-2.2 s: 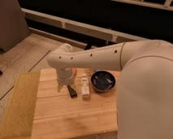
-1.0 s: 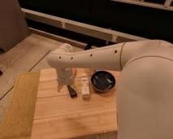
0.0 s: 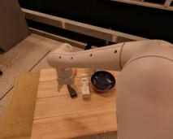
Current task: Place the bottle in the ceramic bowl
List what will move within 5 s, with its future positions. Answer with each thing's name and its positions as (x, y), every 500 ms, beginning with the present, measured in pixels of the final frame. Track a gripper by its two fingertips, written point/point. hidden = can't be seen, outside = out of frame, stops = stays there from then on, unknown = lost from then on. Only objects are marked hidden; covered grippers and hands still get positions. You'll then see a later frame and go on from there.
white plastic bottle: (85, 87) (85, 87) (85, 87) (85, 87) (85, 87) (85, 87) (85, 87) (85, 86) (82, 80) (79, 74) (87, 76)
robot's right gripper: (60, 91)/(77, 89) (64, 84)/(80, 82) (70, 84)/(85, 83) (75, 86)/(89, 85) (76, 89)/(90, 87) (77, 91)/(91, 90) (78, 92)/(92, 92) (80, 93)/(92, 92) (82, 91)/(85, 91) (79, 82)/(80, 82) (86, 81)/(87, 81)

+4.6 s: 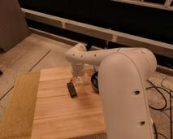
white plastic bottle: (79, 73) (89, 77) (98, 80) (106, 80) (114, 80) (113, 78) (109, 78) (105, 79) (102, 78) stops
robot's right gripper: (80, 81)/(81, 81) (88, 82)/(89, 82) (99, 86)/(100, 86) (108, 87)/(109, 88) (113, 85)/(114, 85) (113, 83)/(114, 83) (110, 83)/(111, 83) (104, 84)/(105, 84) (100, 83)/(107, 84) stops

